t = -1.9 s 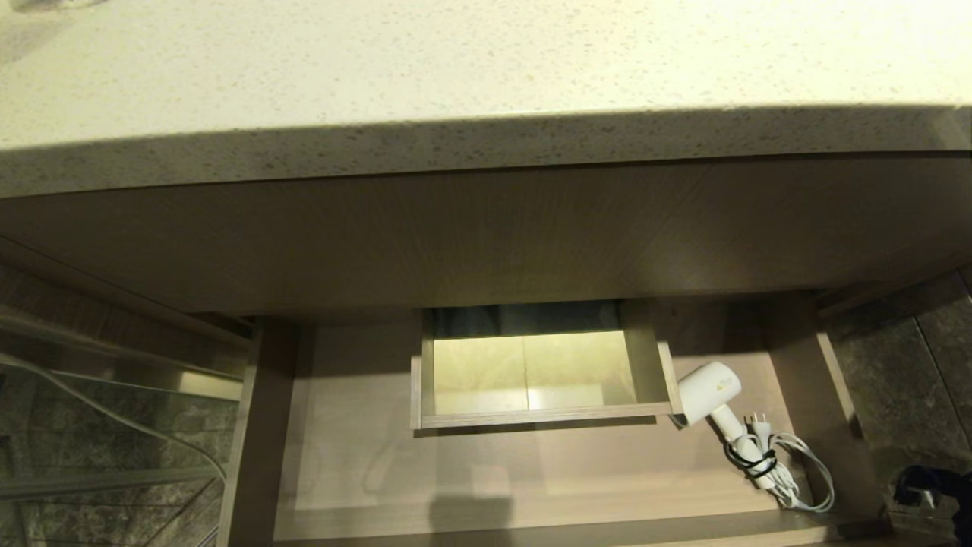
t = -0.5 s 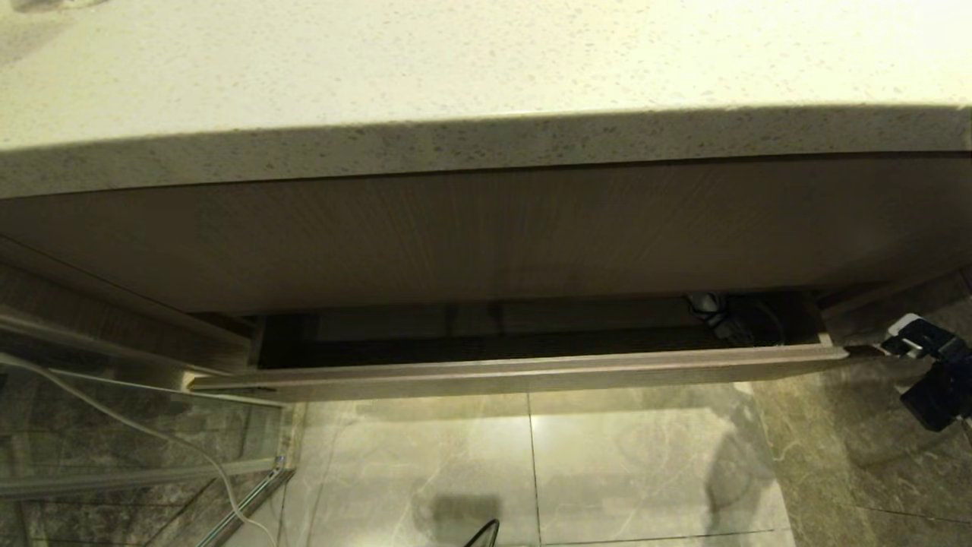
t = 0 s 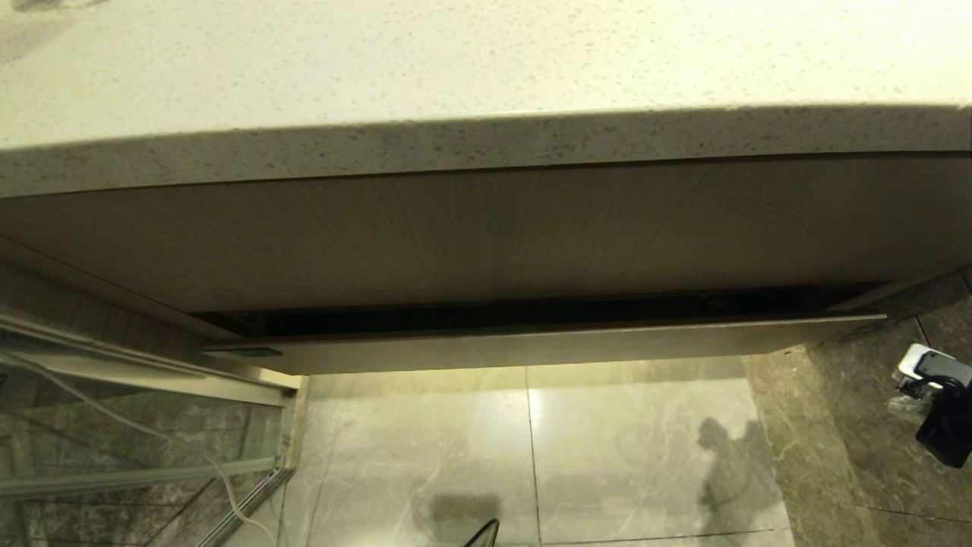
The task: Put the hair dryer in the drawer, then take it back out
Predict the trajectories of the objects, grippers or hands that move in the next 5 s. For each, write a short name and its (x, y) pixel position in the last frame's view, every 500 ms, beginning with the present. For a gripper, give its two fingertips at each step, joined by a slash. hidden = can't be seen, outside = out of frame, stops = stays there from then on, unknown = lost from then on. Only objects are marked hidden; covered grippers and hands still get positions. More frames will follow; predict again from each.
wooden drawer: (530, 283) (529, 276) (528, 273) (528, 273) (528, 272) (528, 269) stops
robot's right gripper: (893, 396)/(894, 395) (875, 377)/(876, 375) (872, 342)/(873, 341) (867, 331)/(868, 329) (862, 302)/(864, 301) (865, 294)/(867, 292) (878, 287)/(880, 286) (892, 300)/(894, 299) (928, 349)/(930, 347) (928, 378)/(930, 376) (899, 435)/(901, 432)

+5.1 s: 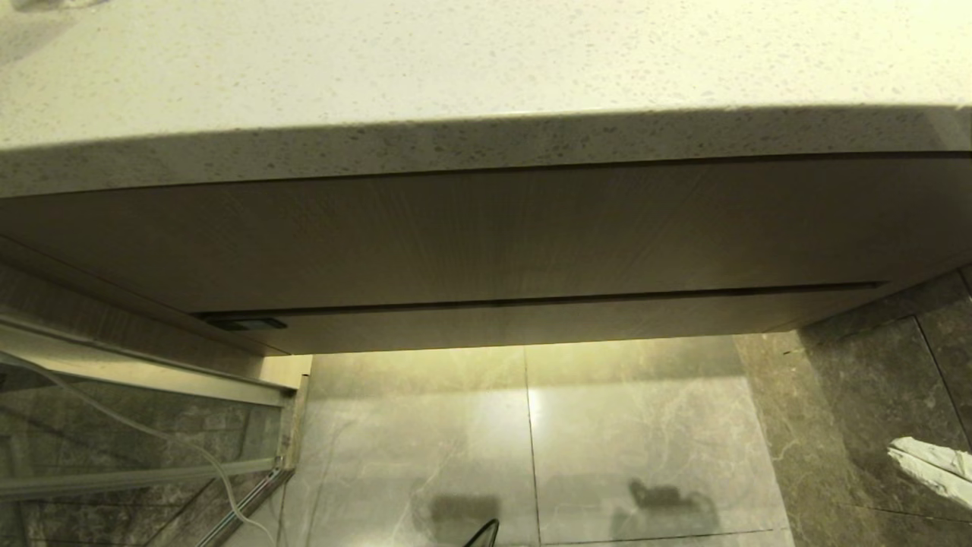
robot's right gripper: (897, 441)/(898, 438) (812, 470)/(813, 440) (726, 452)/(718, 377) (666, 409)/(660, 329) (637, 375)/(635, 299) (625, 374)/(623, 299) (611, 370)/(613, 297) (605, 368)/(608, 296) (599, 365)/(604, 294) (594, 359)/(602, 289) (589, 362)/(598, 293)

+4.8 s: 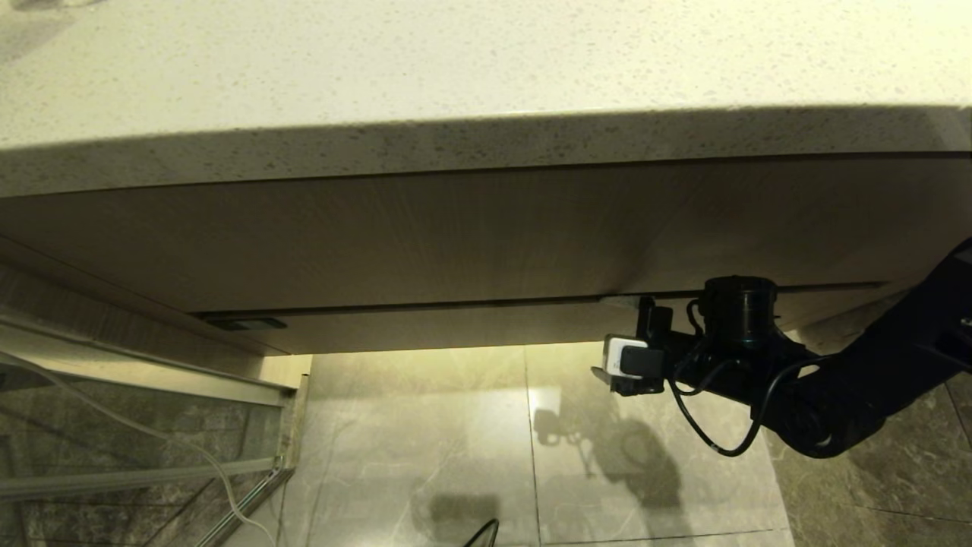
robot's right gripper: (590, 360)/(599, 291) (585, 360)/(595, 292) (580, 354)/(591, 287) (579, 355)/(589, 289) (588, 361)/(598, 296) (594, 367)/(603, 302) (598, 379)/(605, 313) (604, 395)/(607, 326) (598, 388)/(602, 320) (594, 369)/(603, 301) (592, 356)/(605, 287)

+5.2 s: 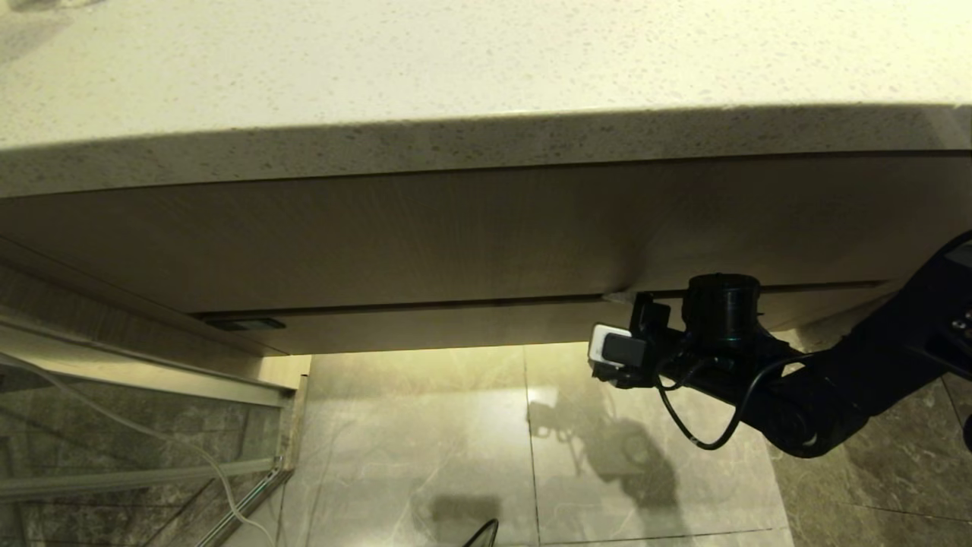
wooden drawer: (528, 263) (528, 263) (528, 264) (528, 267) (529, 275) (530, 284) (535, 327) (535, 331) (535, 324) (535, 324) (536, 333)
robot's right gripper: (587, 347)/(602, 280) (580, 344)/(596, 280) (585, 352)/(599, 289) (592, 372)/(602, 307) (599, 386)/(607, 320) (604, 393)/(610, 326) (608, 404)/(611, 335) (631, 409)/(629, 337) (677, 432)/(668, 350) (699, 429)/(693, 343) (703, 419)/(700, 332)

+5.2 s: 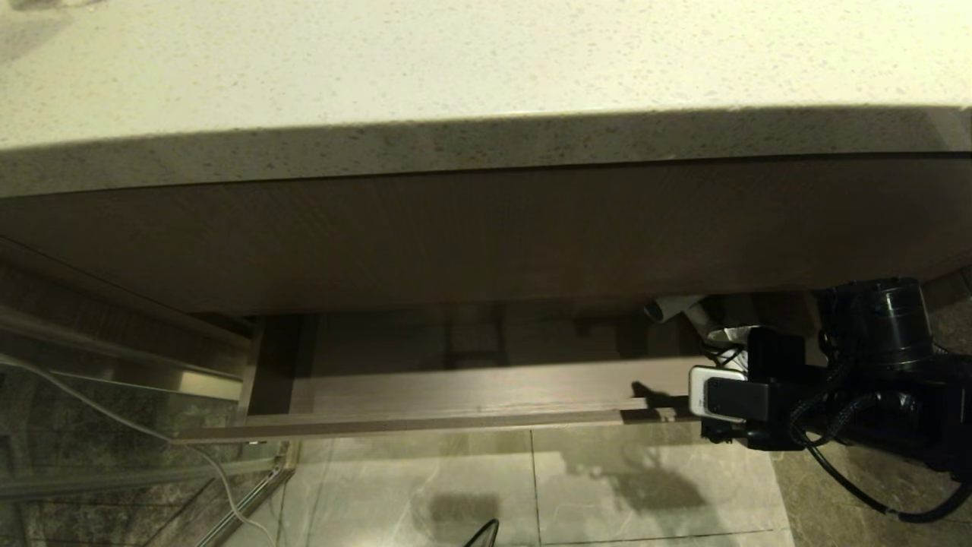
wooden drawer: (536, 337) (538, 363) (540, 388) (542, 421) (544, 439) stops
white hair dryer: (711, 328) (719, 357) (727, 386) (737, 418) (741, 433) stops
robot's right gripper: (709, 409)/(710, 328) (757, 379)/(757, 364) (832, 388)/(832, 386) (905, 415)/(905, 413) (970, 454)/outside (881, 434)/(882, 431) (829, 458)/(842, 417) (788, 459)/(814, 407) (752, 451)/(784, 401) (743, 463)/(776, 414) (737, 458)/(773, 412)

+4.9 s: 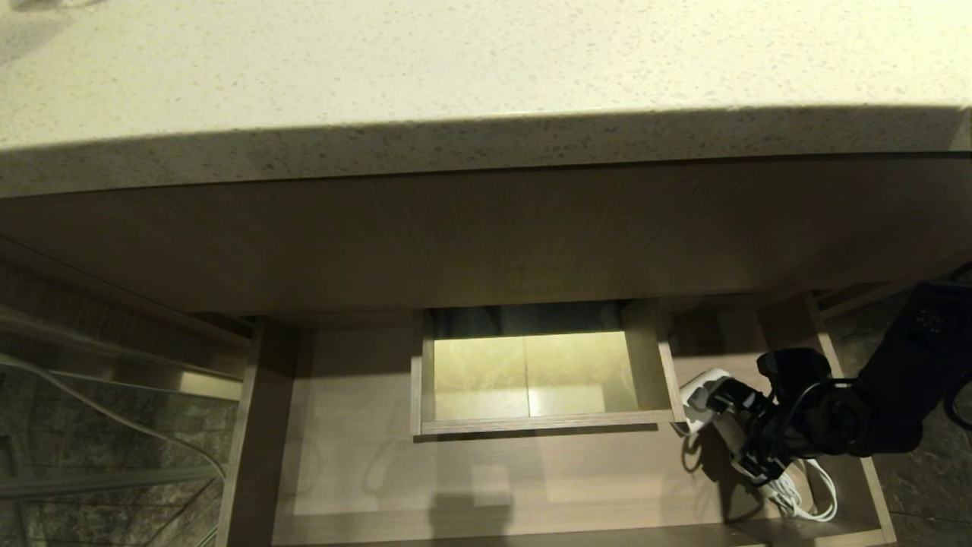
white hair dryer: (741, 435) (741, 435) (741, 435) (741, 435) (741, 435) (741, 434) (741, 432) (745, 426) (749, 418) (754, 413) (764, 404)
robot's right gripper: (738, 459)/(774, 413) (725, 457)/(760, 413) (713, 449)/(752, 411) (705, 446)/(744, 410) (700, 444)/(739, 410) (708, 437)/(731, 417) (718, 425)/(731, 414) (726, 416)/(739, 405) (734, 407)/(747, 395) (740, 400)/(753, 388) (755, 394)/(769, 381)

